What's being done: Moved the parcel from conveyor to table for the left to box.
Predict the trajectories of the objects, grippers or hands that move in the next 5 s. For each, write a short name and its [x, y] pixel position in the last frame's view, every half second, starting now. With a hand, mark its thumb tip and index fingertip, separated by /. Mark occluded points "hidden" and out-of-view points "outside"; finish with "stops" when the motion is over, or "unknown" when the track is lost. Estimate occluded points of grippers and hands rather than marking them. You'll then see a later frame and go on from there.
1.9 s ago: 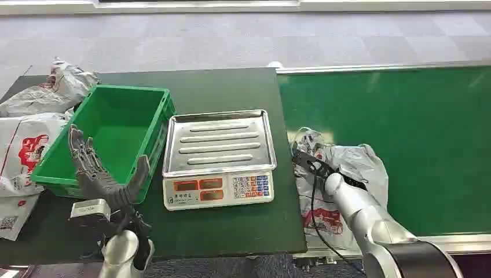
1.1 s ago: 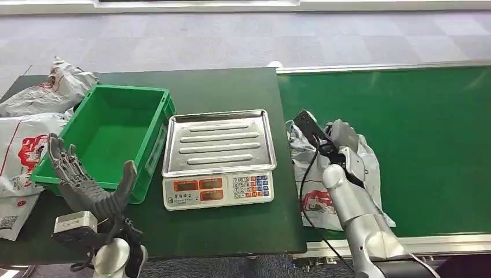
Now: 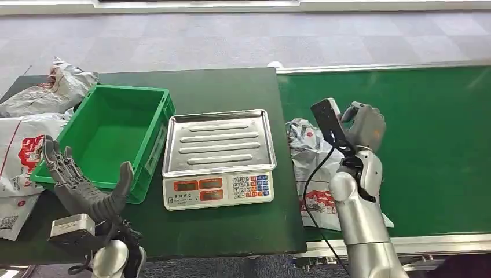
grey plastic parcel with red print: [335, 178] [335, 178] [334, 178] [333, 178] [332, 177] [328, 177] [324, 177] [322, 181] [323, 180] [331, 156] [344, 122]
left robot hand: [127, 164]/[48, 138] [133, 160]/[58, 133] [135, 161]/[62, 134] [136, 161]/[63, 134] [136, 161]/[64, 134] [138, 160]/[65, 131] [141, 157]/[70, 128] [142, 157]/[71, 127] [138, 159]/[67, 130] [135, 161]/[61, 133] [132, 162]/[58, 135]
right robot hand: [344, 117]/[355, 105] [385, 146]/[416, 135] [396, 147]/[433, 143] [367, 155]/[399, 150] [339, 163]/[364, 157] [322, 171]/[345, 162] [316, 173]/[335, 161] [314, 172]/[330, 161] [317, 164]/[328, 156] [323, 142]/[333, 135] [332, 113]/[341, 104]

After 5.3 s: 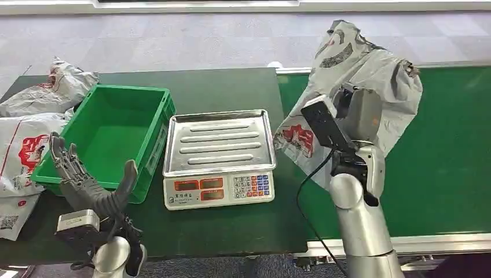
grey plastic parcel with red print: [351, 102] [298, 93] [238, 88] [229, 102] [220, 116] [229, 139] [231, 145] [230, 146] [229, 146] [229, 146] [231, 151]
left robot hand: [131, 162]/[55, 135] [138, 157]/[66, 130] [147, 154]/[77, 126] [151, 152]/[84, 125] [156, 150]/[91, 123] [157, 152]/[92, 122] [152, 153]/[85, 123] [152, 155]/[84, 124] [182, 158]/[137, 120] [220, 160]/[202, 115] [239, 161]/[233, 124]
right robot hand: [338, 95]/[346, 86] [281, 94]/[288, 85] [218, 98]/[223, 89] [219, 94]/[225, 83] [220, 89]/[226, 78] [236, 106]/[244, 96] [238, 118]/[250, 108] [248, 94]/[249, 64] [267, 87]/[269, 44] [288, 88]/[294, 34] [297, 90]/[305, 31]

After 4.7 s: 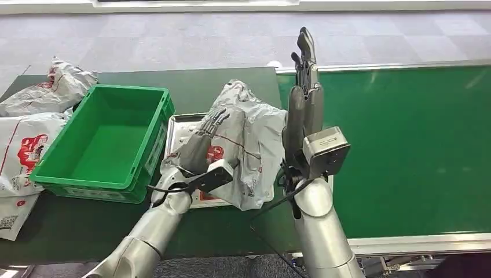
grey plastic parcel with red print: [229, 146] [232, 154] [234, 163] [234, 162] [234, 161] [234, 164] [234, 168] [220, 156] [158, 96] [121, 87] [110, 98]
left robot hand: [235, 161]/[228, 113] [242, 160]/[236, 131] [249, 159]/[244, 150] [228, 133]/[224, 113] [236, 136]/[230, 101] [243, 146]/[237, 118] [249, 157]/[243, 140] [228, 141]/[222, 130] [153, 85]/[144, 75] [138, 76]/[127, 69] [127, 74]/[120, 65]
right robot hand: [296, 88]/[304, 29] [297, 91]/[306, 33] [298, 93]/[308, 37] [302, 94]/[313, 39] [304, 93]/[314, 39] [303, 93]/[312, 41] [301, 95]/[310, 44] [303, 96]/[312, 46] [303, 97]/[314, 49] stops

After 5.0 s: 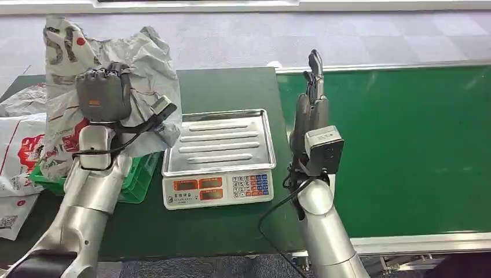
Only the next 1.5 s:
grey plastic parcel with red print: [110, 98] [134, 132] stops
left robot hand: [127, 74]/[120, 65] [147, 129]/[131, 110] [81, 139]/[66, 102] [15, 150]/[2, 94]
right robot hand: [303, 96]/[314, 51] [303, 101]/[313, 56] [305, 98]/[320, 58] [308, 96]/[327, 60]

